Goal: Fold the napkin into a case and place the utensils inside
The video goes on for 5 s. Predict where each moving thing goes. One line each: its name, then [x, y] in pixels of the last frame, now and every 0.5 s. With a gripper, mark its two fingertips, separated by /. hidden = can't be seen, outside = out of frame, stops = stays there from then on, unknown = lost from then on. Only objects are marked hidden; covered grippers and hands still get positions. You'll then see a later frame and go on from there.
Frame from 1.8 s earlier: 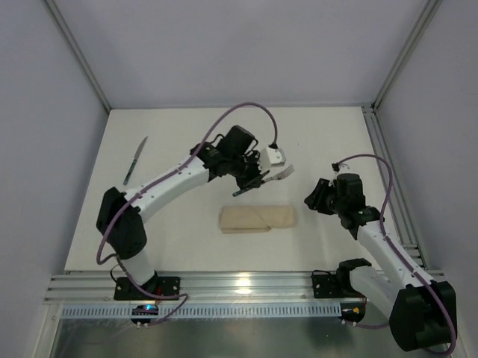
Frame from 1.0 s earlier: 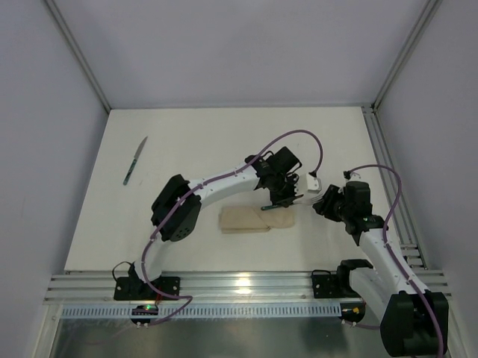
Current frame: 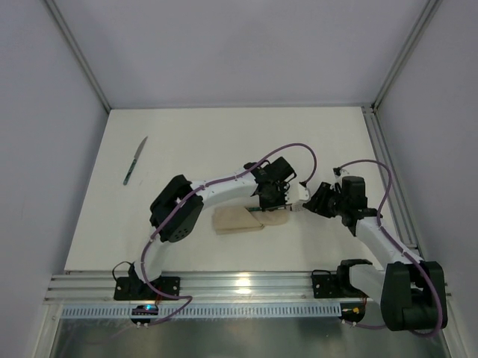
green-handled fork: [275, 208] [271, 209] [267, 211] [259, 215] [246, 216] [242, 215] stops
green-handled knife: [135, 160] [135, 160] [135, 160] [135, 160] [135, 160] [135, 160] [135, 160] [135, 160] [138, 162] [151, 171] [183, 171]
robot's left gripper: [272, 210]/[272, 210] [270, 207]/[271, 216] [223, 190]/[225, 195] [209, 219]/[211, 222] [209, 222]/[211, 225] [208, 221]/[210, 224] [204, 215]/[207, 220] [137, 169]/[152, 177] [123, 164]/[139, 168] [139, 171]/[139, 171] [179, 180]/[179, 180]
robot's right gripper: [304, 205]/[309, 207] [301, 206]/[302, 206] [298, 206]/[299, 206] [290, 207]/[290, 207] [276, 207]/[276, 207] [269, 206]/[270, 206] [267, 206]/[272, 207] [273, 193]/[285, 193] [276, 196]/[288, 195] [279, 197]/[291, 196] [272, 196]/[285, 194]

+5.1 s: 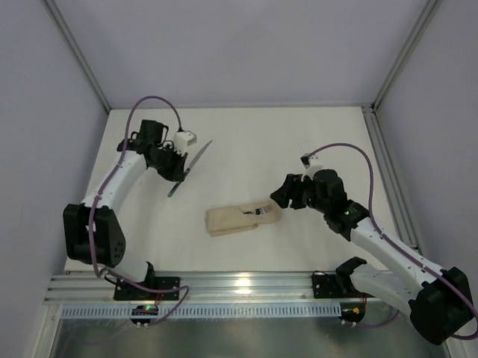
green-handled knife: [190, 169] [247, 196] [263, 205] [262, 211] [263, 213] [264, 213] [266, 211] [268, 209] [271, 207] [273, 203] [275, 198]
robot's left gripper: [184, 179]/[184, 179] [242, 203]/[242, 203] [251, 211]/[251, 211] [252, 216]/[252, 217] [253, 217]/[253, 217] [254, 218]/[254, 218] [255, 219]/[255, 219] [248, 205]/[251, 214] [204, 208]/[211, 216] [207, 215]/[212, 221] [209, 217]/[212, 220]
robot's right gripper: [271, 196]/[284, 194] [278, 193]/[292, 190] [297, 199]/[304, 202] [293, 205]/[297, 207] [290, 203]/[293, 205] [289, 202]/[291, 204] [289, 198]/[289, 198] [293, 199]/[293, 199] [295, 193]/[295, 193] [299, 189]/[299, 189] [299, 184]/[299, 184]

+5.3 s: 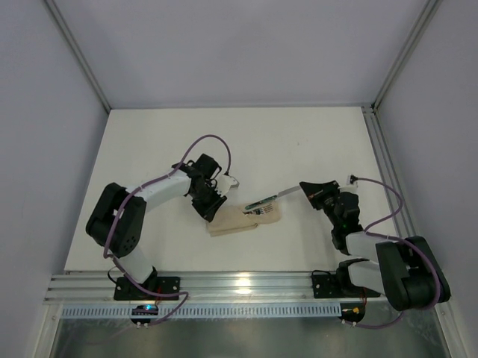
beige folded napkin: [243, 219] [243, 219] [243, 220] [242, 222] [241, 224] [241, 225] [241, 225] [240, 226] stops
green-handled knife: [276, 196] [263, 204] [250, 212] [248, 214] [246, 216] [247, 216] [247, 216] [249, 219] stops
robot's left gripper: [209, 217]/[212, 220] [210, 218]/[213, 221] [211, 219]/[213, 222] [210, 220]/[213, 223] [210, 220]/[212, 223] [210, 217]/[212, 221] [214, 214]/[217, 220] [216, 234]/[218, 241] [216, 237]/[217, 244] [211, 224]/[213, 232] [216, 217]/[218, 225]
robot's right gripper: [301, 183]/[301, 183] [293, 189]/[293, 189] [273, 197]/[273, 197] [266, 194]/[266, 194] [266, 200]/[268, 202] [282, 184]/[288, 187] [273, 192]/[282, 191] [263, 210]/[265, 209] [267, 211]/[269, 209] [269, 220]/[277, 217] [276, 210]/[282, 209]

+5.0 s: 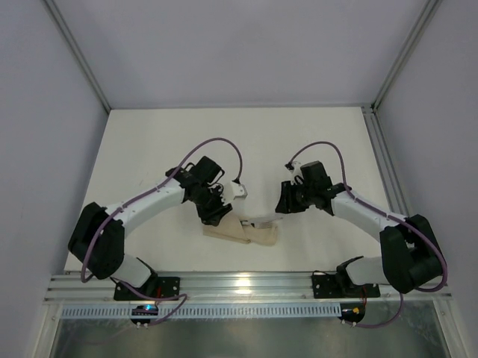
green-handled knife: [250, 221] [250, 221] [250, 221] [250, 221] [250, 222] [250, 223] [249, 226] [246, 229] [244, 232] stops
robot's left gripper: [216, 217]/[218, 225] [253, 220]/[252, 230] [264, 225]/[262, 235] [262, 227]/[262, 232] [263, 225]/[263, 230] [262, 221]/[262, 226] [263, 220]/[263, 225] [261, 223]/[260, 228] [258, 228]/[258, 233] [257, 226]/[256, 235] [234, 206]/[237, 216]
robot's right gripper: [276, 210]/[282, 209] [276, 213]/[283, 214] [274, 216]/[280, 217] [276, 218]/[278, 218] [278, 217]/[279, 218] [280, 222]/[281, 222] [277, 232]/[278, 232] [274, 240]/[274, 240] [270, 240]/[278, 241] [268, 234]/[275, 235] [265, 232]/[272, 233]

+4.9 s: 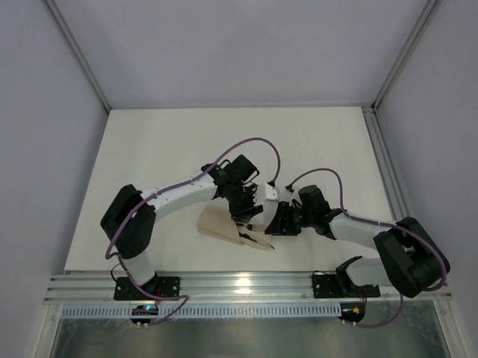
beige folded napkin: [235, 229] [232, 228] [225, 221] [203, 202] [196, 199] [193, 198] [193, 198] [192, 198] [191, 199] stops
green-handled fork: [235, 224] [233, 222] [225, 216] [200, 197] [192, 194] [189, 192] [188, 192] [188, 193] [186, 194] stops
green-handled knife: [244, 236] [243, 234] [234, 224] [208, 198] [202, 194] [198, 192] [198, 192] [197, 193] [193, 195] stops
robot's left gripper: [247, 212]/[248, 222] [204, 203]/[210, 212] [194, 213]/[196, 214] [165, 208]/[167, 208] [158, 207]/[162, 208] [154, 210]/[159, 211] [154, 213]/[158, 215] [154, 214]/[159, 216] [154, 214]/[158, 216] [146, 209]/[152, 212] [120, 211]/[132, 213]
robot's right gripper: [265, 232]/[272, 233] [266, 233]/[271, 234] [258, 222]/[259, 222] [222, 183]/[222, 183] [215, 170]/[222, 170] [245, 167]/[245, 167] [234, 180]/[234, 180] [228, 181]/[228, 181] [221, 184]/[221, 184] [238, 179]/[251, 170] [312, 171]/[337, 174]

